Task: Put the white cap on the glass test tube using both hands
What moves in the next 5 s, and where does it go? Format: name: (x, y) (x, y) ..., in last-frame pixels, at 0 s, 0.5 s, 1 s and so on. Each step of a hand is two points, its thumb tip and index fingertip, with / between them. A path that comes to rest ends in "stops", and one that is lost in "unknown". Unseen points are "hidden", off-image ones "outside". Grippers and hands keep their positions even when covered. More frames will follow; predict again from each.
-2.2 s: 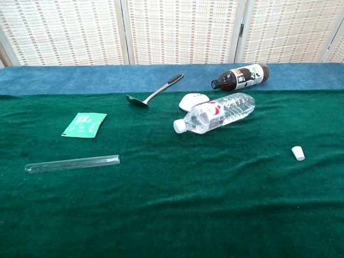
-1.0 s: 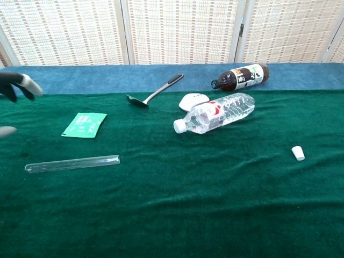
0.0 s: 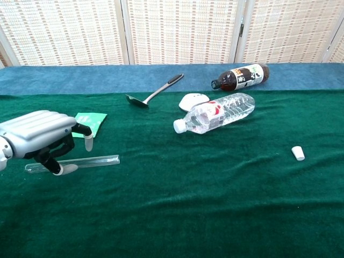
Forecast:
glass test tube: (73, 164) (73, 164) (73, 167) (71, 169) (72, 167) (73, 158) (73, 150) (69, 150) (68, 154) (69, 156) (71, 159)
white cap: (298, 153) (298, 153) (298, 153) (298, 153) (298, 153) (298, 153) (298, 153) (298, 153) (298, 154) (298, 156) (303, 161)
left robot hand: (76, 167)/(89, 150) (78, 171)/(87, 157) (77, 173)/(84, 161) (75, 175)/(81, 164) (77, 174)/(81, 162) (77, 166)/(82, 154) (76, 158)/(81, 145) (73, 158)/(77, 145) (72, 162)/(76, 149) (73, 164)/(77, 151) (74, 166)/(78, 154)
right robot hand: outside outside outside outside outside outside outside (339, 142)/(320, 133) (328, 149)/(298, 143) (325, 155)/(294, 151) (335, 161)/(301, 156)

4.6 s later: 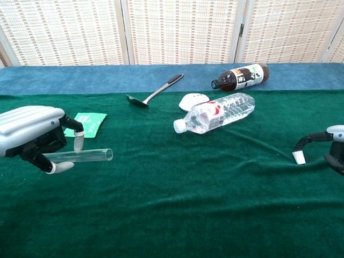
glass test tube: (69, 156) (71, 159) (70, 159) (69, 158) (68, 158) (70, 159) (72, 160) (71, 162) (69, 162) (71, 162) (79, 158)
white cap: (299, 157) (304, 162) (305, 162) (305, 161) (305, 161) (305, 161) (305, 161) (305, 161) (305, 161) (304, 159) (299, 145)
left robot hand: (73, 164)/(77, 152) (74, 167)/(79, 154) (73, 167)/(78, 154) (72, 166)/(77, 154) (71, 166)/(76, 154) (73, 167)/(78, 155) (74, 168)/(79, 156) (74, 169)/(78, 157) (72, 170)/(77, 158) (73, 170)/(78, 157) (80, 166)/(84, 154)
right robot hand: (325, 156)/(295, 152) (338, 163)/(303, 157) (342, 152)/(311, 137) (341, 144)/(317, 118) (327, 157)/(316, 127) (334, 160)/(319, 137) (323, 164)/(307, 146) (315, 166)/(302, 152) (310, 165)/(300, 155) (308, 162)/(298, 153) (303, 148)/(293, 140)

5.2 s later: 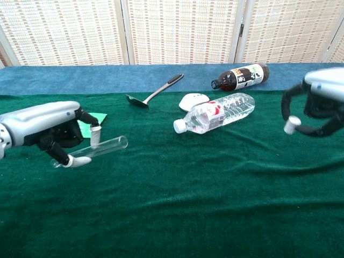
glass test tube: (90, 152) (118, 137) (140, 127) (149, 127) (152, 127) (154, 128) (156, 130) (154, 130) (150, 129) (142, 129) (136, 132)
white cap: (292, 125) (244, 51) (201, 59) (190, 64) (187, 70) (185, 74) (184, 76) (184, 80) (181, 90) (180, 98) (177, 102)
left robot hand: (90, 160)/(94, 148) (117, 146)/(121, 134) (140, 136)/(141, 125) (150, 137)/(151, 126) (152, 137)/(153, 126) (154, 138)/(155, 127) (156, 139)/(157, 128) (155, 138)/(156, 128) (152, 137)/(153, 126) (147, 136)/(148, 125) (146, 135)/(146, 125)
right robot hand: (296, 127)/(286, 119) (250, 53)/(240, 44) (206, 61)/(195, 51) (195, 66)/(184, 55) (192, 72)/(182, 62) (190, 76)/(179, 66) (188, 78)/(178, 69) (189, 83)/(178, 73) (186, 93)/(175, 84) (184, 102)/(173, 94) (181, 106)/(169, 98)

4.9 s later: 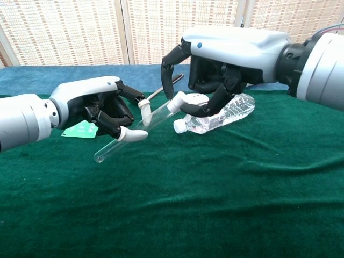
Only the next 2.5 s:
glass test tube: (137, 131) (136, 133) (124, 135) (104, 141) (106, 152) (109, 153)
white cap: (177, 102) (173, 101) (165, 116) (148, 144) (150, 159) (150, 156)
left robot hand: (147, 134)/(147, 125) (145, 136)/(145, 126) (133, 140)/(134, 130) (114, 148)/(117, 138) (110, 154)/(116, 143) (97, 137)/(112, 122)
right robot hand: (181, 107)/(170, 98) (180, 104)/(162, 95) (198, 88)/(161, 46) (255, 65)/(222, 21) (288, 72)/(256, 31) (323, 68)/(292, 27)

